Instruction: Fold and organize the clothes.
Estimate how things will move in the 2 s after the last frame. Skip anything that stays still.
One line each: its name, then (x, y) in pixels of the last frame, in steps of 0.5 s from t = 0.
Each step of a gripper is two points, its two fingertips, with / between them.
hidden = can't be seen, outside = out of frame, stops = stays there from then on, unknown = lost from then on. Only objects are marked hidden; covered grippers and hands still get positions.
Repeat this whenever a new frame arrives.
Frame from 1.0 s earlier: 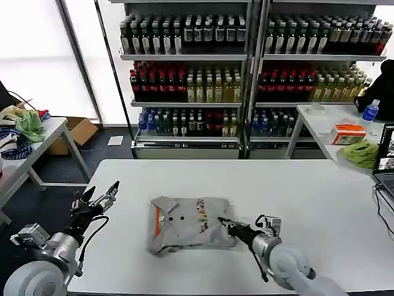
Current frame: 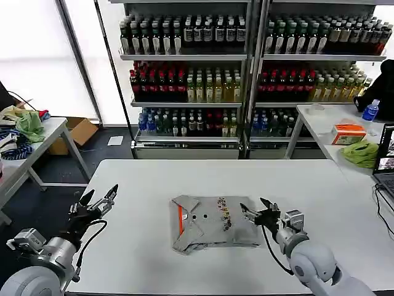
robot's left gripper: (95, 189)/(115, 184) (101, 193)/(120, 188) (101, 192)/(121, 189) (96, 197)/(118, 195) (97, 201)/(120, 201)
robot's right gripper: (243, 202)/(262, 197) (232, 211)/(250, 206) (236, 194)/(256, 189) (268, 182)/(291, 178) (281, 188)/(306, 184)

